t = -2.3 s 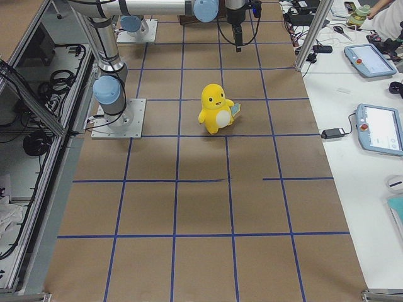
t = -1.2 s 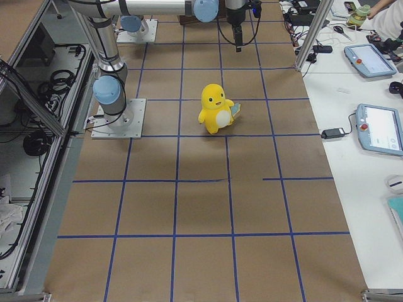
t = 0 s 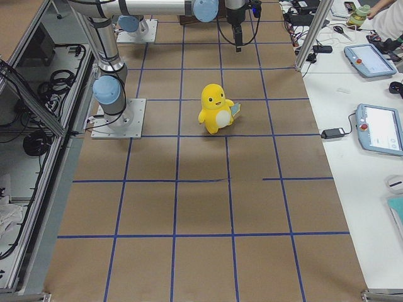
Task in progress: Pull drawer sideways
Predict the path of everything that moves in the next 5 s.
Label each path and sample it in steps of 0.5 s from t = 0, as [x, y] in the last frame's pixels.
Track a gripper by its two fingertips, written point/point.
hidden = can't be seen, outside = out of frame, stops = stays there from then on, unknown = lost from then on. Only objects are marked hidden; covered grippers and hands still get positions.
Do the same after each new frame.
robot's left gripper: [211, 1]/[213, 11] [207, 4]/[209, 17] outside/[206, 13] outside/[205, 9] outside/[206, 3] outside/[207, 3] outside/[207, 2] outside/[207, 2] outside/[207, 0] outside outside

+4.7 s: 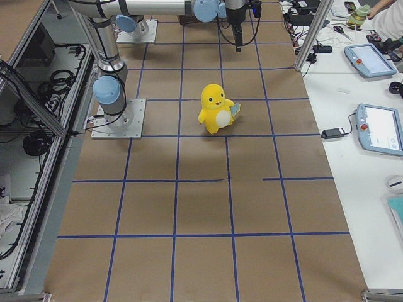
robot's left gripper: outside outside outside outside/[208, 1] outside/[209, 3] [211, 1]/[210, 4] stops

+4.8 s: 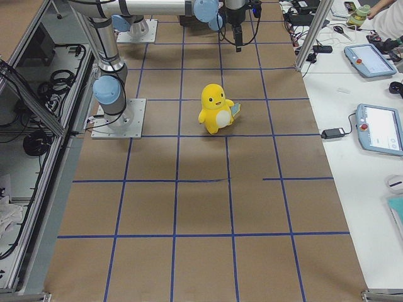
robot's left gripper: [212, 3]/[210, 7] [212, 3]/[210, 7] [212, 4]/[210, 7] [212, 4]/[210, 8] [212, 4]/[210, 8] [212, 4]/[211, 8] [212, 4]/[211, 8] [212, 5]/[211, 9] [212, 6]/[211, 10] outside/[211, 10] outside

